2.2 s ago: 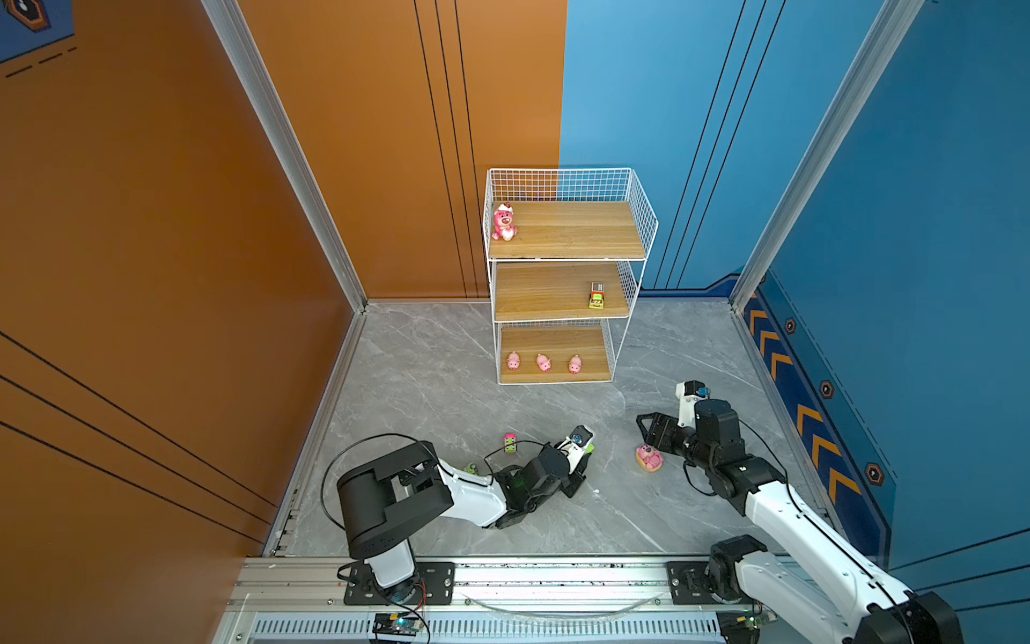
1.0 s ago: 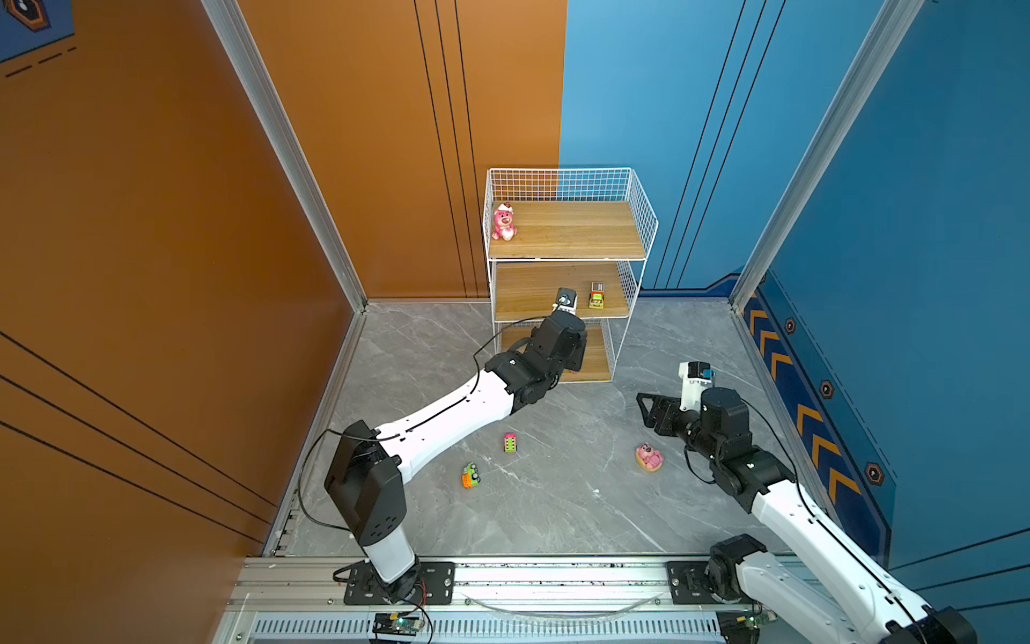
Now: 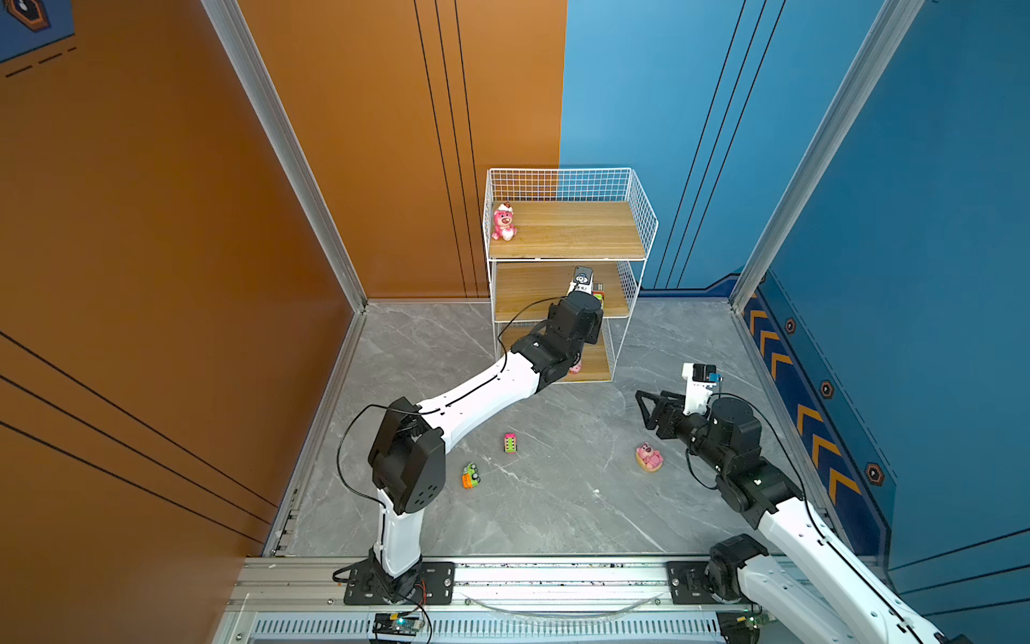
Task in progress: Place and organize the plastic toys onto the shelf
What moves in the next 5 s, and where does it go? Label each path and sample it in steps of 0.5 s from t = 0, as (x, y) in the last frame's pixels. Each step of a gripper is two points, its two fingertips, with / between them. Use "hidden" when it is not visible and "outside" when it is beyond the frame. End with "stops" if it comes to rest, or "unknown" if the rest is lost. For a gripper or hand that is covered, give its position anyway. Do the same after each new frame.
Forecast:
robot's left gripper: (573, 298)/(586, 300) (574, 290)/(587, 292) (569, 288)/(582, 290) (568, 287)/(582, 289) (565, 287)/(582, 289) (561, 285)/(582, 288) (558, 285)/(580, 288) (556, 286)/(584, 290) (559, 287)/(591, 294) (545, 303)/(568, 309) (534, 321)/(544, 322)

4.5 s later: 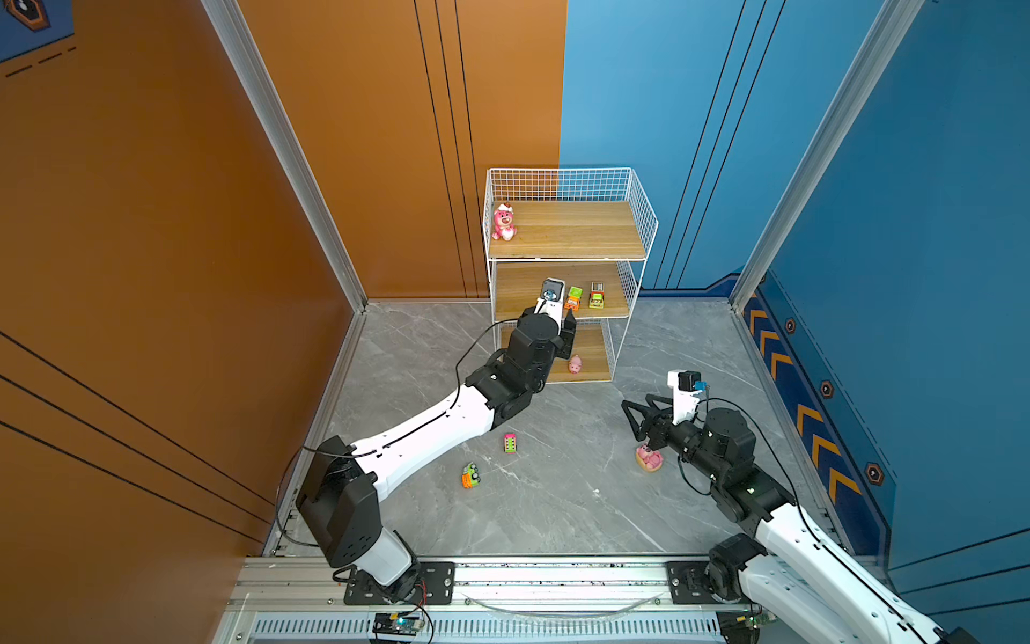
robot's left gripper: (545, 303)/(568, 308) (534, 321)/(544, 322) (557, 310)/(557, 310) (560, 306)/(560, 306) (557, 300)/(557, 300) (561, 295)/(561, 295) (567, 296)/(567, 296) (569, 294)/(569, 294) (570, 293)/(570, 293) (547, 300)/(565, 303) (500, 343)/(529, 345)
robot's right gripper: (623, 404)/(645, 398) (619, 399)/(642, 393) (622, 397)/(645, 391) (626, 399)/(649, 392) (628, 401)/(650, 393) (628, 401)/(650, 394) (629, 401)/(651, 394) (628, 401)/(650, 394) (626, 401)/(648, 394) (622, 403)/(644, 396) (588, 420)/(610, 408)

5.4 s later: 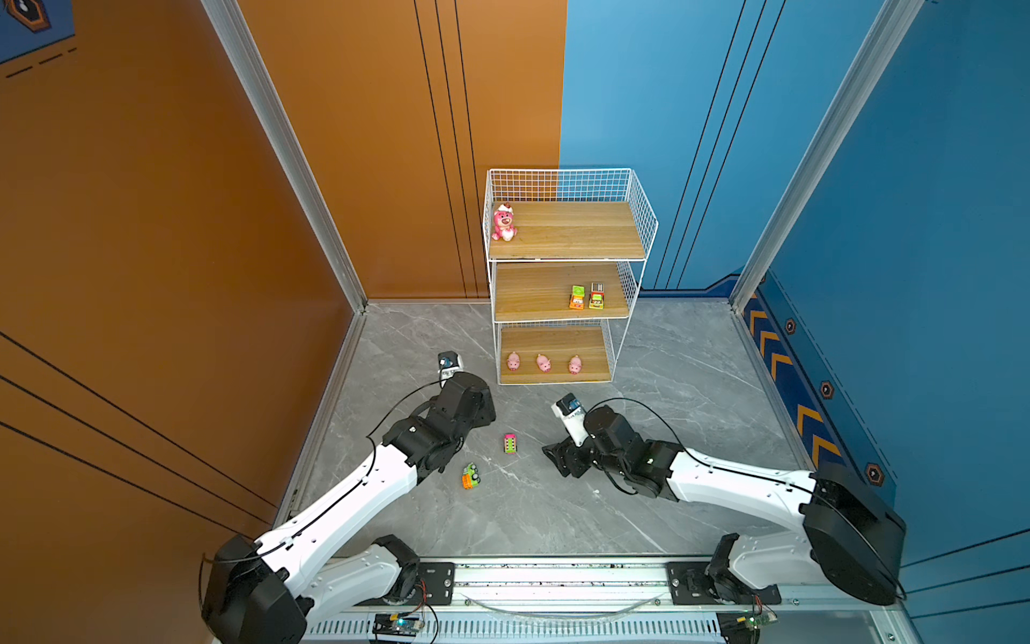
pink and green toy car: (510, 441) (510, 441) (517, 440) (529, 437) (544, 431) (547, 429) (543, 429) (541, 430) (541, 430) (541, 430) hidden
robot's left gripper: (456, 397)/(486, 391) (439, 443)/(467, 430) (465, 448)/(493, 441) (497, 444)/(524, 439) (513, 431)/(539, 426) (514, 427)/(539, 422) (517, 417)/(541, 413) (521, 412)/(545, 408) (499, 402)/(524, 397) (477, 393)/(503, 389) (478, 396)/(505, 392)
robot's right gripper: (543, 450)/(566, 432) (517, 445)/(541, 429) (531, 446)/(557, 437) (555, 448)/(582, 441) (569, 447)/(596, 441) (565, 442)/(591, 436) (547, 438)/(573, 432) (557, 440)/(584, 436) (558, 444)/(583, 436) (547, 451)/(567, 446) (521, 443)/(539, 440)

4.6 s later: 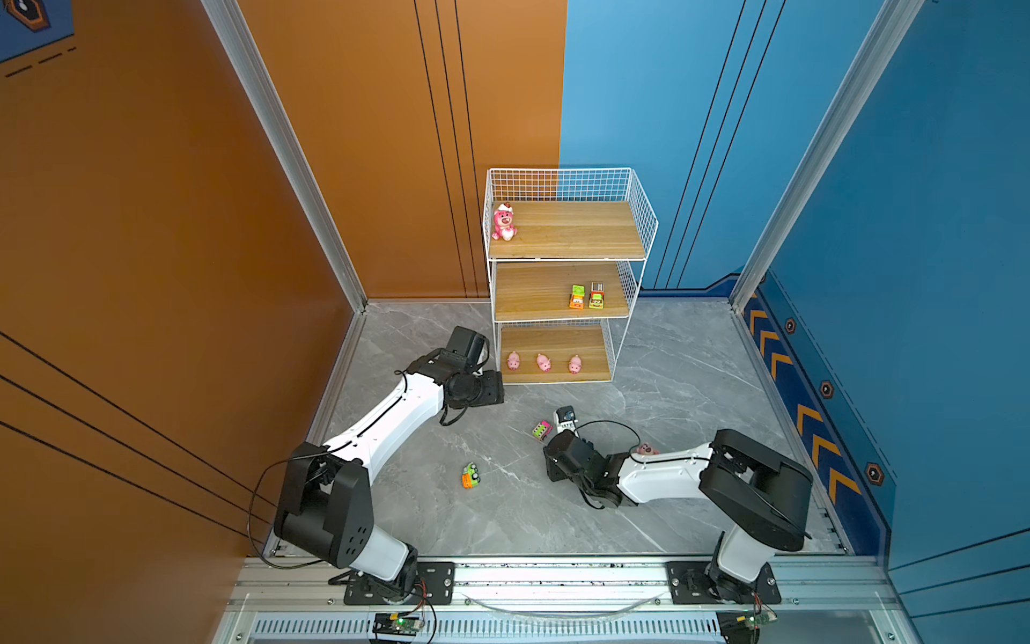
robot's left gripper: (476, 395)/(503, 390) (477, 396)/(504, 392) (468, 395)/(494, 389) (473, 395)/(504, 391) (473, 395)/(506, 397) (462, 393)/(494, 392) (459, 389)/(490, 387) stops
robot's right gripper: (545, 450)/(564, 446) (514, 442)/(532, 439) (514, 436)/(533, 428) (536, 429)/(556, 408) (534, 444)/(547, 418) (532, 432)/(543, 406) (528, 436)/(536, 412) (524, 442)/(529, 423) (526, 433)/(530, 424) (530, 428)/(538, 422) (533, 430)/(544, 427)

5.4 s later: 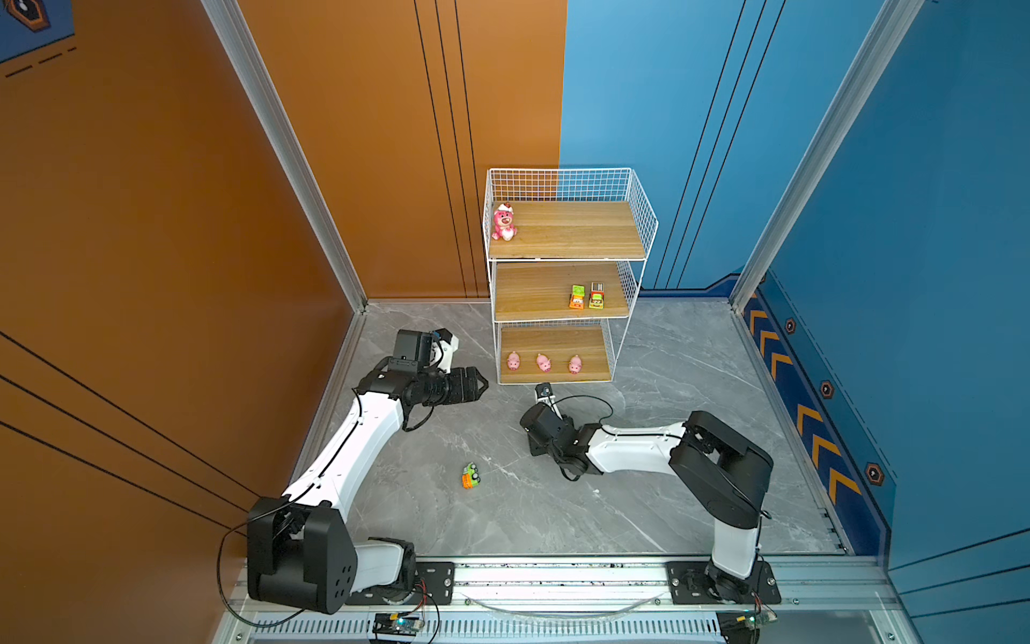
pink and green toy car: hidden hidden (539, 428) (539, 427) (538, 427) (536, 428) (537, 377) hidden hidden hidden hidden
robot's right gripper: (531, 427)/(551, 423) (528, 426)/(550, 413) (530, 434)/(549, 421) (530, 428)/(545, 418) (528, 430)/(541, 421) (529, 431)/(537, 425) (530, 381)/(540, 376) (539, 336)/(549, 334) (541, 319)/(552, 317) (536, 310)/(547, 308) (537, 300)/(549, 299)

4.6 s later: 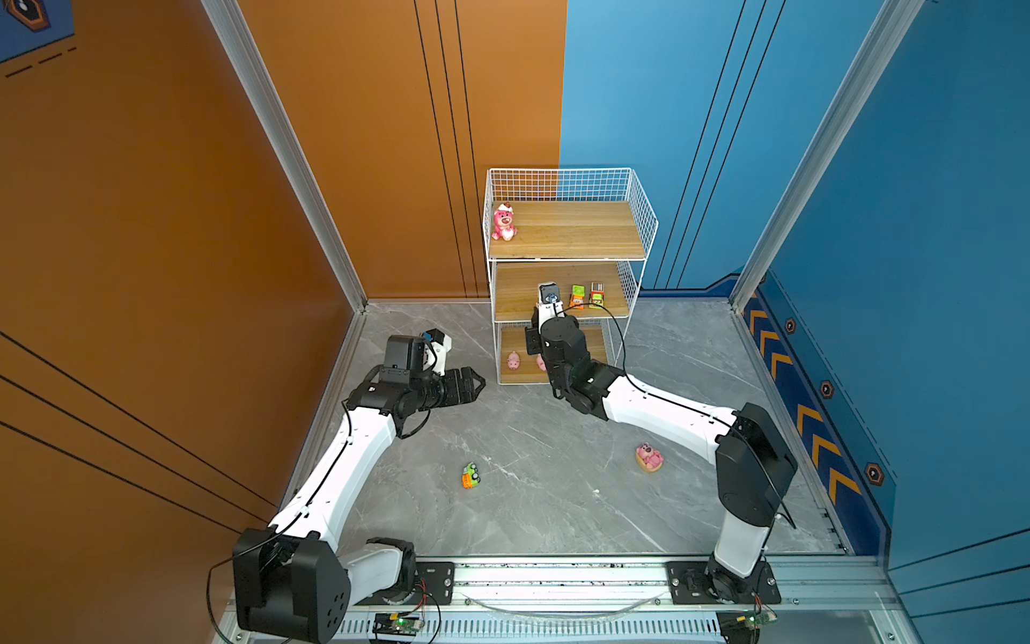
robot's left gripper: (456, 387)/(484, 382) (456, 387)/(484, 382) (456, 387)/(484, 382) (455, 387)/(484, 382) (455, 387)/(484, 382) (455, 387)/(484, 382) (455, 387)/(484, 382) (455, 387)/(484, 382) (455, 387)/(485, 382) (450, 388)/(485, 381) (431, 394)/(468, 386)
robot's right gripper: (537, 308)/(548, 307) (538, 300)/(549, 298) (542, 292)/(553, 291) (545, 289)/(556, 288) (543, 287)/(554, 286) (541, 286)/(557, 286) (534, 289)/(557, 287) (531, 297)/(560, 294) (533, 304)/(567, 299) (537, 322)/(580, 314) (586, 359)/(632, 351)

